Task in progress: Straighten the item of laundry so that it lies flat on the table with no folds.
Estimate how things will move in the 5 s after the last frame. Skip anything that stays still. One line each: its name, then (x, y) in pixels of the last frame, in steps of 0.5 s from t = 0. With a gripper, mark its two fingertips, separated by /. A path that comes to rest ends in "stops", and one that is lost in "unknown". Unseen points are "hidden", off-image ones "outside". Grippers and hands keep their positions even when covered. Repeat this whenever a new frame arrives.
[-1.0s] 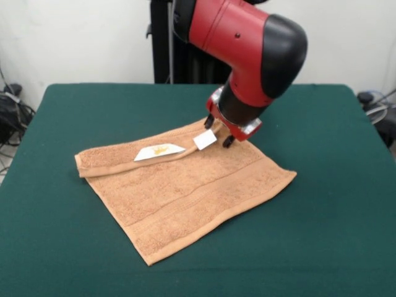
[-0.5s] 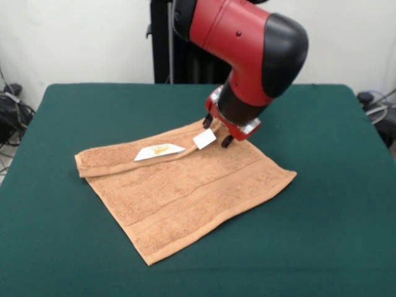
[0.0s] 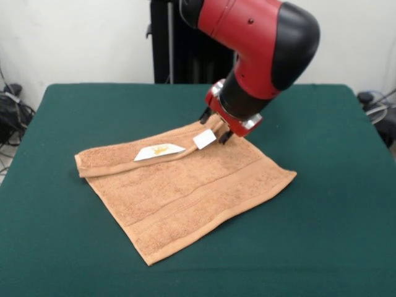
orange towel: (181, 182) (181, 182) (181, 182) (181, 182) (181, 182) (181, 182) (180, 182) (180, 182) (179, 180) (176, 173) (176, 166)
gripper: (218, 142)/(204, 128) (216, 137)/(201, 122) (210, 133)/(196, 119) (209, 133)/(195, 119) (199, 125)/(199, 125) (200, 126)/(200, 126) (203, 140)/(203, 140) (203, 133)/(203, 133) (192, 129)/(192, 129) (178, 112)/(178, 112) (177, 108)/(177, 108)

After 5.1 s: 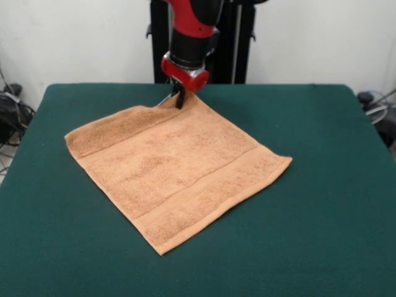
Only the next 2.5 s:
gripper: (177, 107)/(177, 107) (177, 104)/(177, 104) (179, 98)/(167, 89) (172, 85)/(160, 76) (171, 82)/(158, 73) (185, 92)/(170, 84)

